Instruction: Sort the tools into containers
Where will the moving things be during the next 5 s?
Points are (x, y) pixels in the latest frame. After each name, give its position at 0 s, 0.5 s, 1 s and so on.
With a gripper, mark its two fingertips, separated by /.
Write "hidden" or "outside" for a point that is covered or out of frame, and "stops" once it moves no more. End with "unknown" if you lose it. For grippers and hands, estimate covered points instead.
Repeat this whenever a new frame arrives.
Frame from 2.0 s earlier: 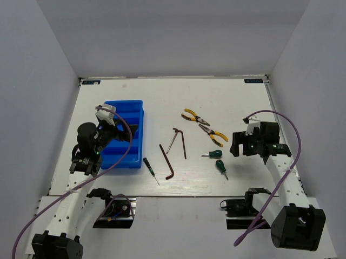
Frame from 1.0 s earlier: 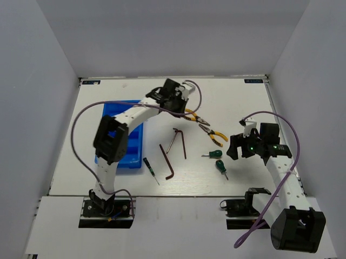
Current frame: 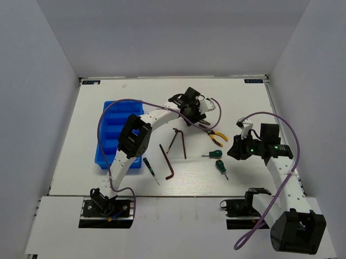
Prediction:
yellow-handled pliers: (195, 117) (195, 117) (195, 118) (193, 118) (179, 109) (149, 88) hidden hidden (115, 90) (118, 92) (120, 97)
robot's left gripper: (190, 114)/(194, 124) (193, 117)/(195, 122) (191, 121)/(193, 127) (190, 124)/(191, 126) (181, 109)/(182, 111) (151, 92)/(153, 93) (128, 107)/(130, 108) (124, 111)/(126, 112) (120, 100)/(122, 100) (119, 101)/(121, 102) (120, 105)/(122, 106)

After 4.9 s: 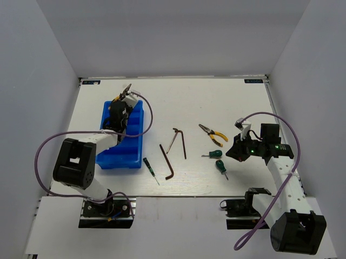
yellow-handled pliers: (119, 97) (122, 99) (121, 98) (121, 98) (122, 102) (123, 110) hidden (124, 114) stops
yellow-handled pliers: (214, 135) (214, 135) (214, 135) (214, 135) (214, 135) (214, 135) (214, 135) (214, 135) (214, 135) (214, 133) (206, 118)
robot's left gripper: (120, 105)/(122, 106) (121, 106)/(123, 107) (120, 104)/(121, 105) (120, 105)/(122, 106) (120, 107)/(122, 108) (114, 106)/(123, 109) (128, 85)/(130, 86) (125, 120)/(140, 127) (121, 117)/(137, 124) (121, 117)/(137, 124) (118, 117)/(135, 126)
robot's right gripper: (226, 153)/(226, 153) (226, 153)/(226, 153) (226, 154)/(226, 154) (226, 155)/(226, 155) (226, 155)/(226, 155) (226, 155)/(226, 155) (226, 155)/(227, 154) (226, 129)/(230, 126) (220, 135)/(223, 131) (220, 134)/(220, 134) (215, 123)/(215, 123)

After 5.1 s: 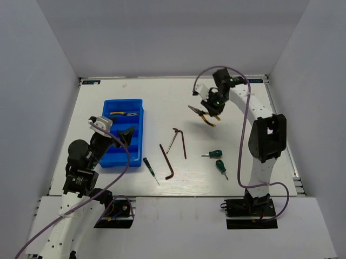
yellow-handled pliers: (204, 115) (156, 110) (133, 103) (125, 107) (124, 109) (126, 111) hidden (125, 112) stops
robot's left gripper: (117, 117)/(134, 126) (113, 116)/(132, 126) (113, 116)/(132, 126) (113, 116)/(132, 126) (113, 116)/(132, 126) (121, 119)/(127, 122) (148, 118)/(157, 123) (177, 135)/(179, 136) (173, 136)/(178, 139) (174, 135)/(178, 137) (175, 135)/(176, 136)
robot's right gripper: (211, 116)/(211, 115) (162, 104)/(162, 103) (141, 100)/(141, 99) (129, 99)/(129, 98) (130, 107)/(131, 100) (129, 88)/(131, 84) (183, 108)/(188, 103) (217, 137)/(217, 137) (221, 137)/(221, 137) (221, 137)/(221, 137) (219, 137)/(224, 136)

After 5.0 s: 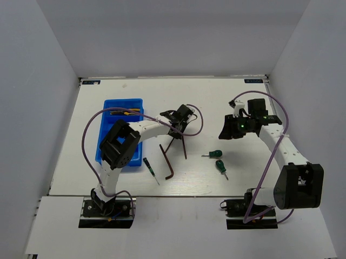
small hex key: (171, 141) (159, 110) hidden hidden hidden (124, 122) hidden (124, 122) stops
robot's left gripper: (175, 135)/(176, 136) (164, 101)/(164, 102) (129, 105)/(130, 105) (132, 111)/(133, 112) (130, 114)/(131, 116) (132, 100)/(132, 100) (181, 123)/(182, 123) (192, 137)/(192, 137) (180, 144)/(184, 144) (179, 144)/(183, 144) (181, 144)/(181, 144)
robot's right gripper: (219, 137)/(224, 136) (218, 140)/(218, 140) (216, 141)/(216, 141) (215, 140)/(215, 140) (215, 140)/(216, 139) (216, 139)/(216, 139) (219, 140)/(219, 140) (221, 140)/(224, 139) (221, 139)/(225, 139) stops

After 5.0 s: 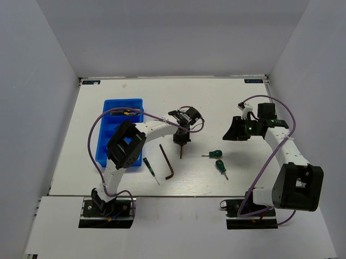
medium hex key: (182, 142) (170, 120) hidden (120, 119) (122, 122) (124, 124) stops
robot's left gripper: (181, 144)/(181, 144) (172, 120)/(172, 120) (142, 108)/(142, 108) (129, 108)/(129, 108) (125, 114)/(125, 114) (120, 115)/(126, 122) (113, 99)/(127, 111) (132, 112)/(144, 120) (119, 119)/(134, 125) (108, 117)/(126, 120) (107, 117)/(125, 120)
robot's right gripper: (223, 138)/(227, 138) (223, 137)/(227, 137) (223, 137)/(227, 137) (224, 137)/(227, 137) (224, 137)/(228, 137) (224, 137)/(228, 137) (220, 138)/(230, 138) (217, 141)/(219, 141) (187, 147)/(188, 146) (167, 155)/(171, 150) (162, 156)/(166, 151)

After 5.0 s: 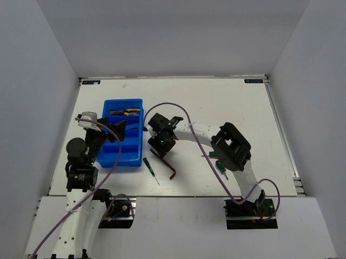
large hex key: (165, 163) (165, 163) (164, 163) (165, 162) (170, 159) (161, 131) (145, 113) (129, 101) (122, 112) (122, 118) (124, 123)
robot's right gripper: (162, 156)/(166, 151) (162, 160)/(166, 155) (163, 166)/(167, 161) (166, 161)/(167, 159) (168, 159)/(169, 159) (164, 134)/(164, 133) (145, 111)/(145, 111) (130, 100)/(131, 100) (120, 113)/(120, 112) (122, 115)/(122, 115) (125, 125)/(127, 116)

